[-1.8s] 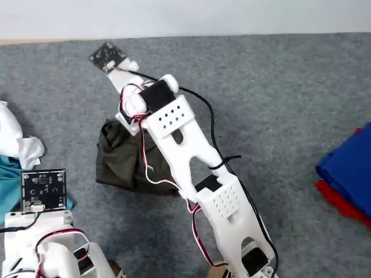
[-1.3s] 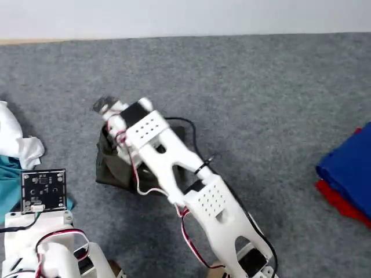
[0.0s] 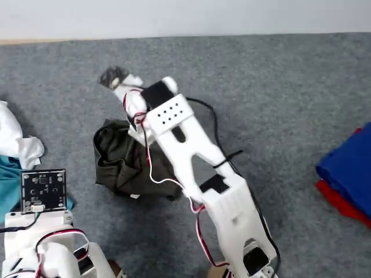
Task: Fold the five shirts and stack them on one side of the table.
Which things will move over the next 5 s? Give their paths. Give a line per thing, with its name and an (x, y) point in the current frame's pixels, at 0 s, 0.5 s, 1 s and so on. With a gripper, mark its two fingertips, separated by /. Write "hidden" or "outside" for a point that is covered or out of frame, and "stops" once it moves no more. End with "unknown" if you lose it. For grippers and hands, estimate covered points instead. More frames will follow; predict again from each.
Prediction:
left gripper: (60, 231)/(67, 231) (60, 231)/(67, 231) (60, 231)/(67, 231) (74, 202)/(81, 204) (88, 174)/(95, 178) (101, 152)/(107, 158) (108, 152)/(114, 158) (102, 152)/(110, 156) (100, 158)/(108, 159) (100, 162)/(107, 160) (105, 157)/(112, 155)
right gripper: (150, 142)/(155, 137) (122, 158)/(126, 152) (107, 149)/(110, 144) (126, 146)/(130, 141) (144, 143)/(149, 139) (160, 143)/(166, 139) (165, 149)/(170, 146) (168, 144)/(175, 142) (167, 138)/(174, 137) (164, 140)/(171, 140) (162, 139)/(168, 139)

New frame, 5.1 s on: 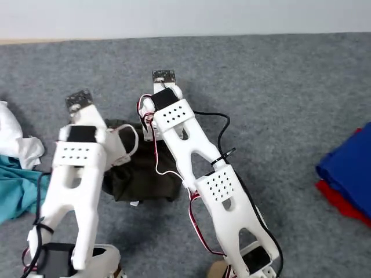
left gripper: (106, 156)/(114, 153) (115, 171)/(122, 168) (107, 166)/(114, 163) (98, 161)/(106, 158) (88, 167)/(95, 164) (83, 171)/(90, 168) (98, 162)/(106, 160) (97, 173)/(104, 171) (90, 160)/(98, 158) (90, 152)/(97, 149) (60, 145)/(68, 141)

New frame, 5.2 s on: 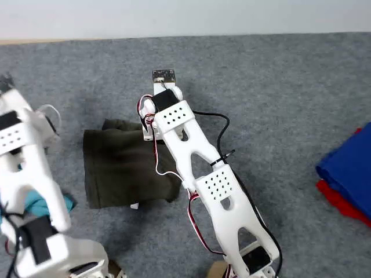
dark olive green shirt: (134, 164) (134, 164) (134, 164) (134, 164) (134, 164) (134, 164) (137, 163) (148, 157) (151, 156) stops
left gripper: (39, 142)/(48, 138) outside outside (47, 243)/(53, 240) (52, 243)/(59, 240) stops
right gripper: (161, 138)/(168, 138) (162, 114)/(169, 112) (175, 129)/(180, 124) (176, 134)/(179, 128) (174, 138)/(176, 132) (172, 140)/(174, 133) (178, 136)/(179, 129) (191, 129)/(193, 123) (171, 126)/(174, 120) (172, 132)/(174, 125) (179, 137)/(181, 130)

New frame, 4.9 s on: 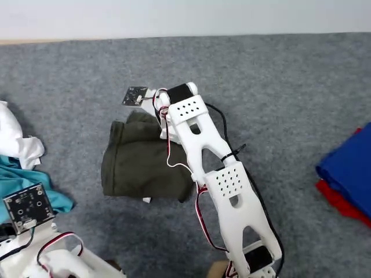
dark olive green shirt: (152, 157) (155, 156) (155, 156) (155, 156) (155, 156) (157, 155) (162, 151) stops
right gripper: (178, 138)/(180, 131) (182, 133)/(184, 126) (178, 136)/(180, 130) (179, 137)/(181, 130) (183, 134)/(185, 127) (182, 134)/(185, 127) (188, 126)/(190, 119) (163, 126)/(165, 120) (146, 130)/(148, 123) (146, 124)/(149, 118) (149, 119)/(152, 113)

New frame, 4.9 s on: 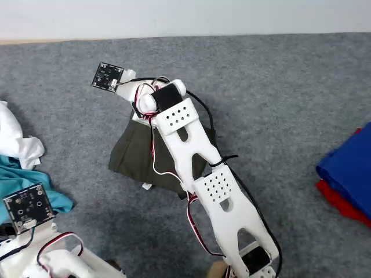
right gripper: (147, 120)/(150, 114) (157, 116)/(160, 110) (178, 155)/(183, 150) (176, 187)/(180, 182) (173, 179)/(178, 174) (174, 188)/(179, 184) (174, 159)/(183, 151) (195, 151)/(225, 155) (188, 154)/(227, 164) (179, 160)/(212, 169) (179, 159)/(195, 163)

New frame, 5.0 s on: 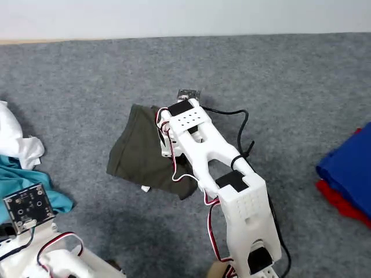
dark olive green shirt: (161, 151) (163, 149) (190, 148) (211, 137) (219, 133) stops
right gripper: (179, 159)/(195, 163) (187, 158)/(195, 158) (222, 145)/(228, 142) (242, 130)/(246, 125) (241, 119)/(249, 112) (218, 111)/(231, 102) (189, 113)/(203, 107) (192, 121)/(207, 119) (216, 132)/(234, 138) (223, 135)/(240, 145) (221, 142)/(237, 153)

